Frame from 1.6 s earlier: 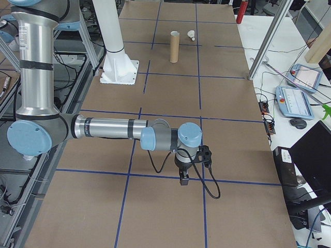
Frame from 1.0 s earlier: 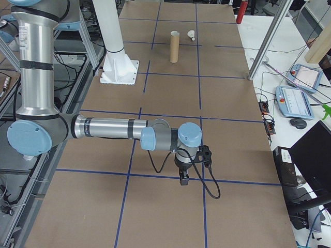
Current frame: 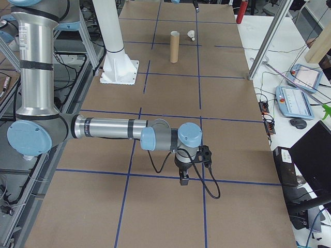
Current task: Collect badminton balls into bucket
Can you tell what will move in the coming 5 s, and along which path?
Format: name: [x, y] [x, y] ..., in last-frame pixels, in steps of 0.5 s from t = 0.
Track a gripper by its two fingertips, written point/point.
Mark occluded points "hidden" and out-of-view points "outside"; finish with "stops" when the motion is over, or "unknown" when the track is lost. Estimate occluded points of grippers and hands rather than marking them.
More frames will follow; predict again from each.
white shuttlecock: [191, 35] [191, 35] [191, 35] [191, 35] [191, 35] [191, 32] [190, 30] [190, 23] [191, 16] [188, 16] [184, 16]
right gripper: [197, 12]/[199, 12] [195, 20]/[197, 20] [193, 28]/[195, 27] [192, 32]/[194, 31] [191, 33]/[192, 32] [191, 30]/[192, 30] [190, 28]/[191, 27] [191, 21]/[192, 21] [191, 14]/[192, 13] [188, 15]/[190, 14] [186, 15]/[187, 15]

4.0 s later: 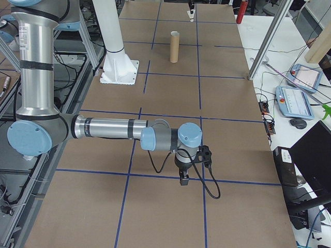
white shuttlecock: [191, 16] [188, 16] [184, 16] [181, 17] [178, 22] [177, 28] [176, 33] [175, 36] stops
right gripper: [191, 14]/[192, 13] [188, 15]/[190, 14] [186, 15]/[187, 15] [183, 17]/[184, 16] [180, 23]/[182, 22] [180, 26]/[182, 25] [180, 30]/[182, 28] [184, 27]/[186, 25] [195, 17]/[197, 16] [204, 8]/[205, 8] outside

